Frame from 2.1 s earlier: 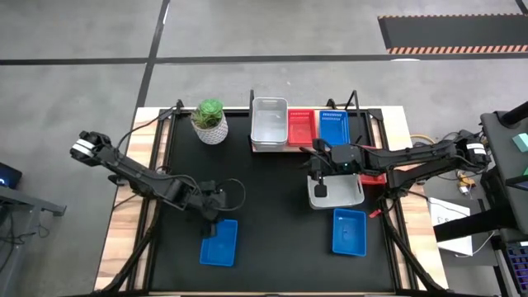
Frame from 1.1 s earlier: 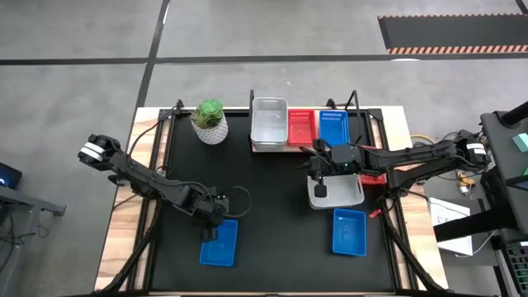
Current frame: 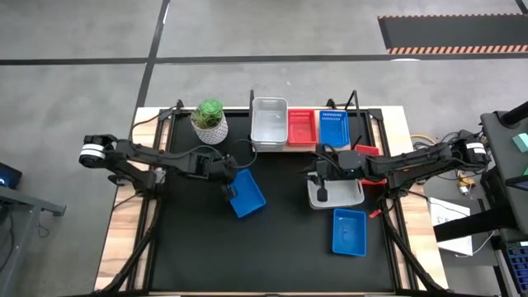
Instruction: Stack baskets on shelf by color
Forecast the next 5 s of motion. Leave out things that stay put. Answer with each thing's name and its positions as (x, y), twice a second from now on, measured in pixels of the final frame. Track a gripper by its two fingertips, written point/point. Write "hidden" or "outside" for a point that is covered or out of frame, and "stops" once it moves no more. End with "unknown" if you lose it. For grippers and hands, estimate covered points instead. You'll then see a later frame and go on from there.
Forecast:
blue plastic basket: (244, 193) (244, 193) (244, 193) (243, 193) (245, 194) (250, 195) (255, 197) (270, 173) (301, 135) (324, 118) (332, 119)
left gripper: (229, 189)/(232, 186) (226, 189)/(235, 180) (226, 187)/(235, 176) (228, 184)/(233, 174) stops
right gripper: (301, 177)/(299, 171) (295, 178)/(297, 165) (282, 186)/(285, 170) (263, 196)/(266, 181) (252, 202)/(256, 189) (255, 201)/(257, 192) (257, 199)/(258, 194) (275, 178)/(276, 174) (308, 142)/(309, 139) (329, 128)/(330, 125) (336, 130)/(337, 127)

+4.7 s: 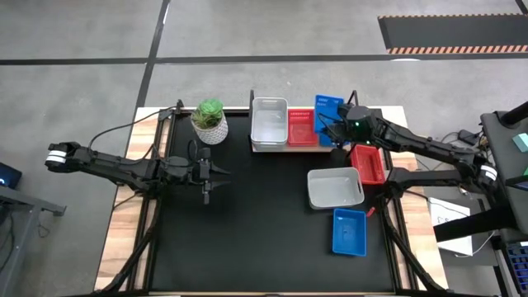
blue plastic basket: (329, 116) (334, 120) (334, 124) (333, 127) (332, 129) stops
right gripper: (334, 128)/(335, 125) (337, 132)/(338, 129) (337, 135)/(338, 131) (337, 137)/(338, 133) (335, 139)/(338, 130) (334, 136)/(338, 127) (331, 135)/(336, 128) (328, 139)/(331, 133) (327, 141)/(330, 136) (323, 145)/(326, 141) (318, 160)/(320, 156)

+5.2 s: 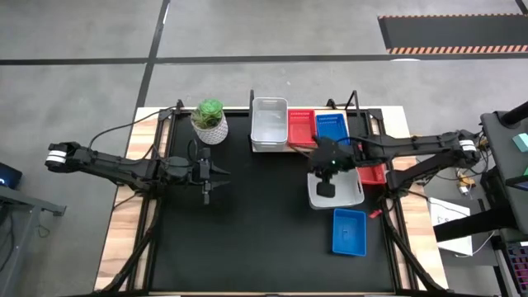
white plastic basket: (335, 188) (335, 188) (335, 188) (335, 188) (335, 188) (322, 190) (304, 192) (304, 192) (303, 192) (290, 191) (282, 191)
right gripper: (316, 167)/(318, 163) (321, 189)/(321, 184) (324, 203)/(324, 197) (318, 203)/(318, 198) (310, 199)/(312, 194) (297, 195)/(300, 190) (290, 190)/(291, 185) (316, 185)/(317, 180) (323, 193)/(323, 188) (307, 204)/(306, 199) (295, 210)/(295, 204)

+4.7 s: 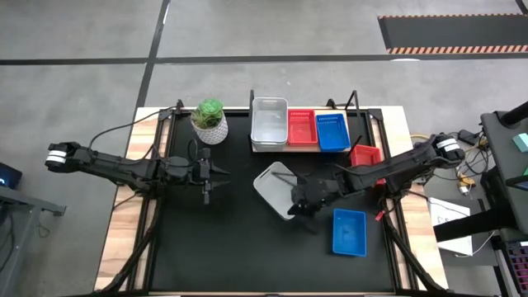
white plastic basket: (281, 191) (282, 192) (284, 193) (285, 195) (276, 181) (276, 153) (282, 112) (273, 106) (271, 113) (270, 116) (270, 119)
right gripper: (297, 208)/(296, 203) (294, 211)/(294, 205) (290, 214)/(291, 207) (287, 218)/(289, 210) (282, 206)/(283, 200) (280, 178)/(281, 174) (282, 135)/(283, 131) (274, 131)/(275, 127) (270, 137)/(271, 132) (265, 144)/(266, 136) (261, 151)/(262, 140)

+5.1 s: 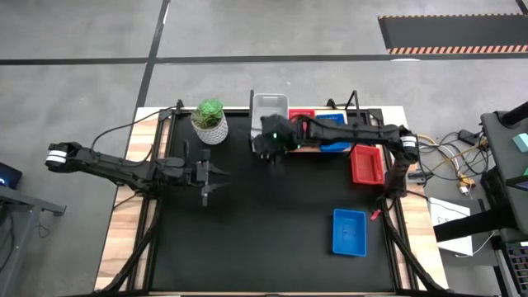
left gripper: (230, 183)/(231, 174) (230, 183)/(231, 174) (230, 183)/(231, 174) (231, 181)/(231, 172) (231, 181)/(231, 172) (231, 180)/(231, 171) (233, 177)/(232, 167) (241, 178)/(240, 168) (249, 180)/(249, 171) (255, 180)/(254, 170) (256, 177)/(255, 168)
right gripper: (260, 153)/(261, 141) (262, 183)/(263, 170) (279, 202)/(279, 189) (309, 199)/(308, 191) (314, 157)/(315, 153) (314, 151)/(316, 147) (300, 163)/(301, 153) (288, 176)/(285, 159) (288, 176)/(285, 159) (289, 174)/(287, 159) (291, 178)/(290, 168)

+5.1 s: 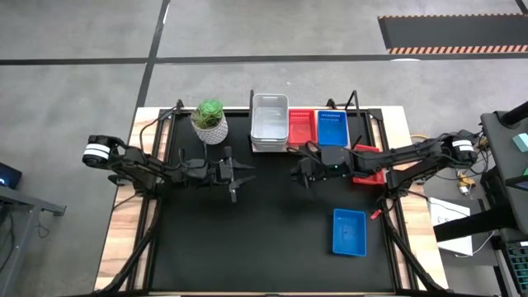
blue plastic basket: (349, 232) (349, 232) (349, 232) (349, 232) (349, 232) (349, 231) (350, 228) (351, 225) (351, 223) (351, 223) (330, 217)
right gripper: (291, 179)/(290, 170) (311, 188)/(311, 181) (328, 202)/(329, 195) (336, 231)/(338, 224) (341, 248)/(347, 240) (345, 254)/(350, 244) (346, 250)/(349, 243) (346, 247)/(349, 241) (346, 245)/(348, 240) (346, 244)/(348, 239) (329, 238)/(331, 234)

